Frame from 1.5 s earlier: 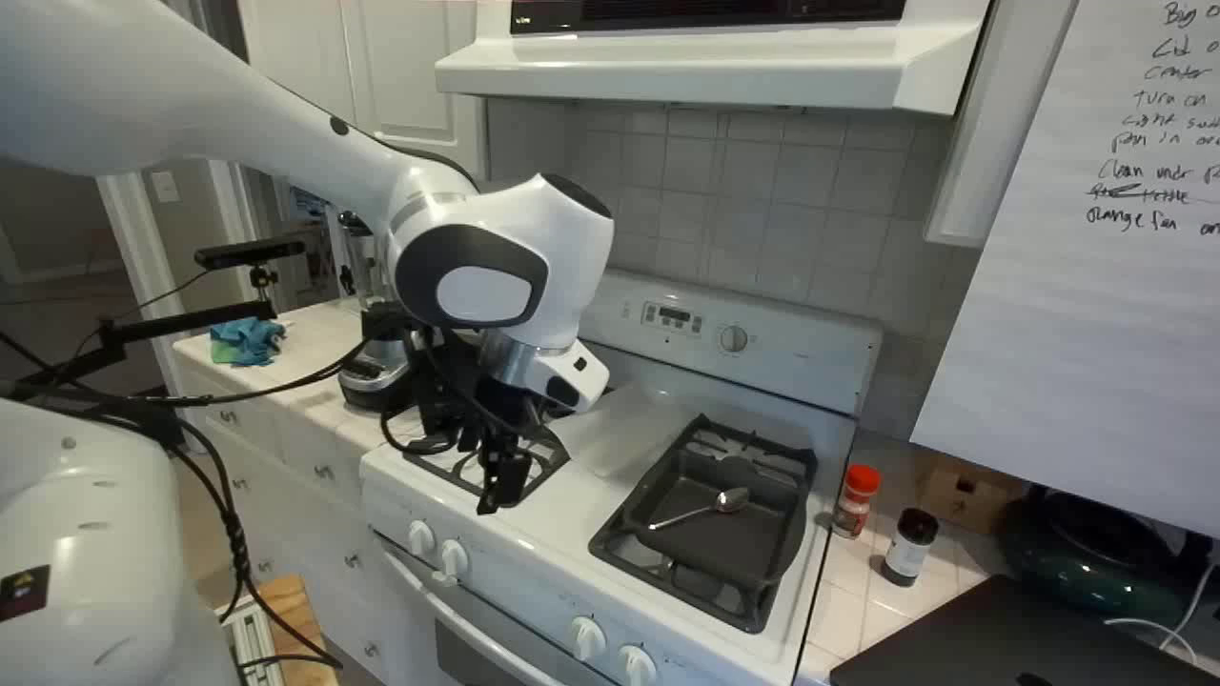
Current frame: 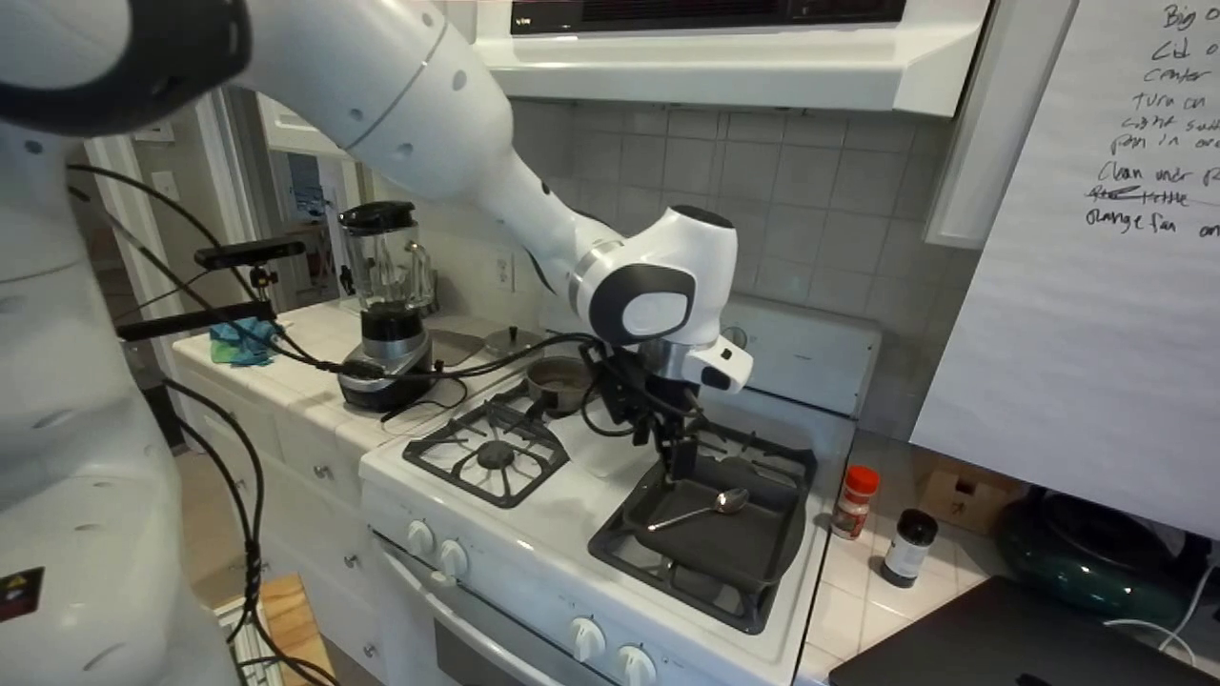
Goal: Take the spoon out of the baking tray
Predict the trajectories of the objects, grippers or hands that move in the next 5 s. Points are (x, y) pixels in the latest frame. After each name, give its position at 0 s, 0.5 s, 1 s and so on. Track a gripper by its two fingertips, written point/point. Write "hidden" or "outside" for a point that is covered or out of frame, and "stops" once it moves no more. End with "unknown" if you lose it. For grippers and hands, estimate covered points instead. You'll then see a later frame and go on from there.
metal spoon: (701, 509) (701, 509) (701, 509) (701, 509) (701, 510) (700, 510) (700, 502) (700, 487) (700, 471) (753, 485) (820, 531)
gripper: (665, 489)/(641, 446) (708, 503)/(683, 466) (711, 507)/(686, 470) (714, 518)/(690, 482) (708, 523)/(689, 494) (705, 522)/(692, 501) (704, 522)/(694, 507) (706, 514)/(704, 511) (705, 488)/(703, 486) (748, 471)/(745, 468) (856, 541)/(850, 538)

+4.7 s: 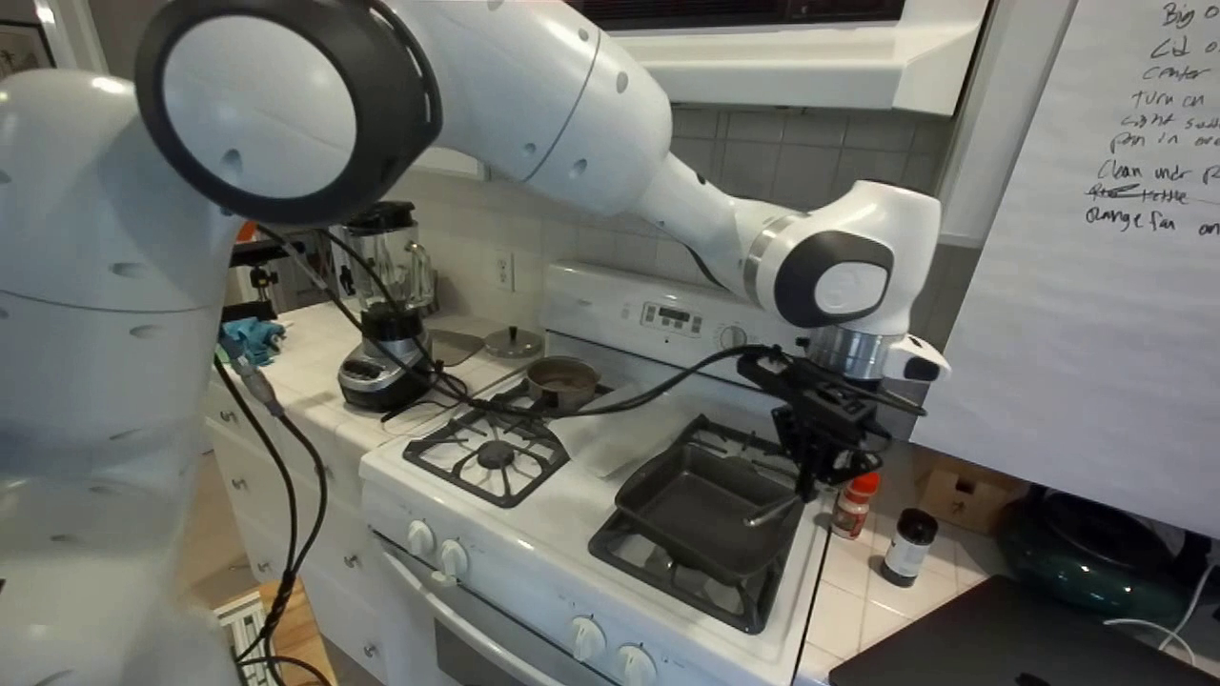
metal spoon: (795, 501) (841, 557) (845, 575) (846, 589) stops
gripper: (807, 499)/(802, 496) (857, 563)/(852, 559) (857, 586)/(851, 583) (852, 595)/(847, 592) (850, 605)/(845, 602) (850, 603)/(845, 600) (862, 594)/(844, 583) (886, 576)/(838, 544) (889, 523)/(829, 484) (796, 461)/(749, 422) (746, 443)/(710, 405)

